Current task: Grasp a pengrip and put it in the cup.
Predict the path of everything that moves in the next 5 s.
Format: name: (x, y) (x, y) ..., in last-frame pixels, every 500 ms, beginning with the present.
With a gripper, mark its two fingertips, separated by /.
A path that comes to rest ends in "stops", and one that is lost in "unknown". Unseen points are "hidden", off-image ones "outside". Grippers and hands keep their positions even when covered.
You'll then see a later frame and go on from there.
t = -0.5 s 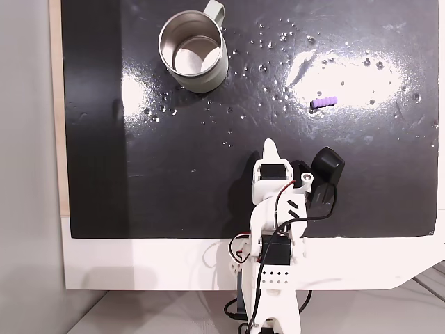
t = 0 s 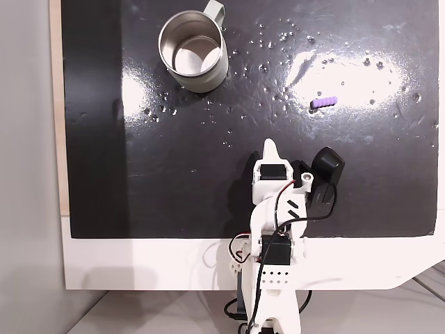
gripper: (272, 147)/(272, 147) (292, 140)/(292, 140) (323, 124)/(323, 124) (333, 114)/(333, 113) (335, 111)/(337, 92) (327, 108)/(328, 90) (326, 108)/(326, 108) (322, 95)/(322, 95) (276, 56)/(276, 56) (220, 33)/(219, 33) (194, 42)/(194, 41)

